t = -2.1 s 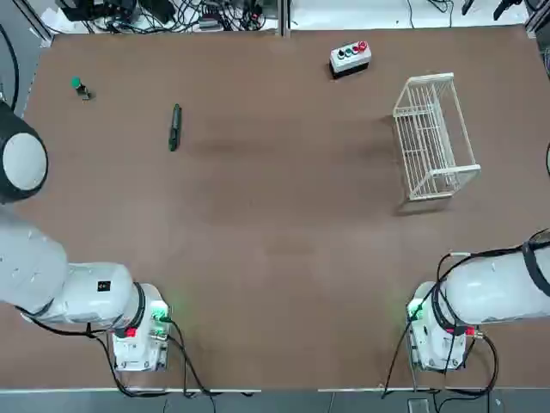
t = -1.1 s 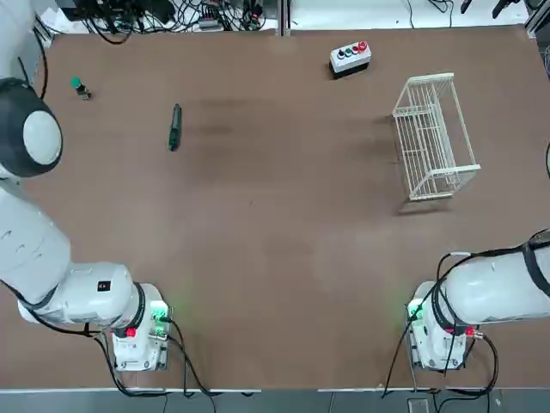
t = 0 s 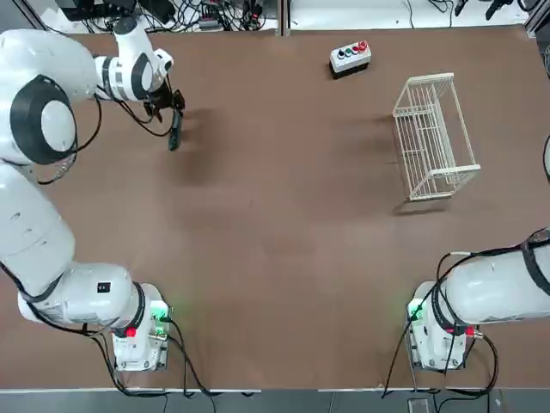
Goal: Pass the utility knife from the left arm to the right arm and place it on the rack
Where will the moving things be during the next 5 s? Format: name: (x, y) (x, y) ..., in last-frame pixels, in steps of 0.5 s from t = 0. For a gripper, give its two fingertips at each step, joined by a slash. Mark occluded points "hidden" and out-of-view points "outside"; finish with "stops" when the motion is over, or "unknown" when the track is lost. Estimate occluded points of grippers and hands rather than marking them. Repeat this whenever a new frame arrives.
dark green utility knife: (174, 127) (174, 127) (174, 127) (174, 127) (174, 127) (174, 127) (174, 123) (182, 101) (198, 76) (236, 54) (269, 49)
left gripper: (160, 121)/(182, 116) (166, 132)/(184, 128) (169, 135)/(184, 131) (168, 131)/(183, 128) (168, 129)/(181, 126) (169, 128)/(179, 126) (171, 123)/(179, 121) (177, 101)/(185, 98) (192, 78)/(199, 73) (229, 60)/(233, 52) (262, 58)/(263, 48)
right gripper: (456, 15)/(487, 20) (455, 12)/(487, 17) (454, 8)/(486, 13) (455, 6)/(486, 10) (460, 0)/(491, 2) outside outside outside outside (396, 15)/(400, 12) (359, 24)/(363, 23)

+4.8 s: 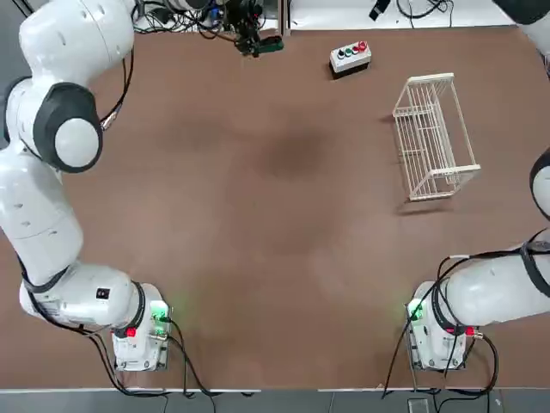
dark green utility knife: (262, 46) (280, 54) (294, 59) (291, 57) (291, 56) stops
left gripper: (255, 55)/(257, 46) (273, 63)/(273, 52) (286, 68)/(285, 57) (284, 66)/(283, 56) (284, 65)/(283, 55) (284, 65)/(283, 54) (283, 63)/(282, 53) (282, 61)/(281, 52) (282, 61)/(281, 51) (281, 60)/(281, 50) (277, 57)/(282, 34)
right gripper: (372, 19)/(376, 17) (340, 33)/(344, 31) (312, 46)/(316, 43) (303, 55)/(306, 49) (299, 61)/(302, 51) (296, 66)/(298, 52) (297, 65)/(299, 51) (297, 63)/(300, 49) (299, 61)/(301, 48) (299, 60)/(301, 47) (300, 56)/(298, 45)

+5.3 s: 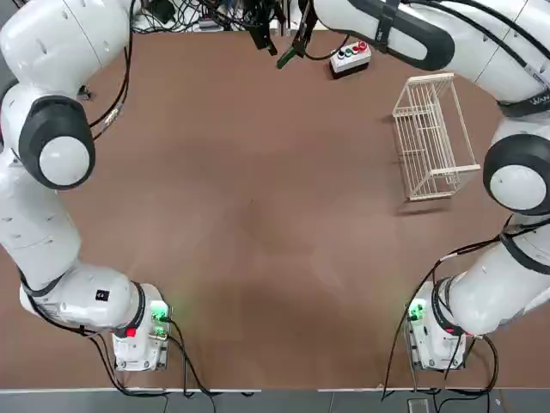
dark green utility knife: (293, 51) (321, 43) (373, 40) (421, 55) (441, 77) (440, 87) (441, 102) (439, 107) (434, 112) (433, 116) (434, 119)
left gripper: (273, 54)/(283, 22) (247, 42)/(258, 23) outside outside outside outside outside outside outside outside outside
right gripper: (301, 54)/(297, 45) (330, 45)/(325, 36) (381, 42)/(377, 34) (428, 59)/(425, 50) (445, 81)/(445, 73) (442, 92)/(442, 83) (441, 108)/(442, 98) (439, 117)/(441, 105) (434, 126)/(436, 111) (432, 130)/(434, 113) (434, 119)/(437, 102)

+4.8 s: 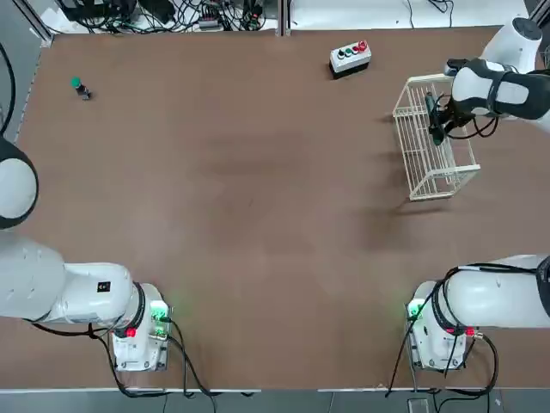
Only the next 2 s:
right gripper: (431, 132)/(434, 114) (439, 100)/(442, 84) (454, 66)/(469, 57) (468, 33)/(496, 29) (477, 13)/(512, 13)

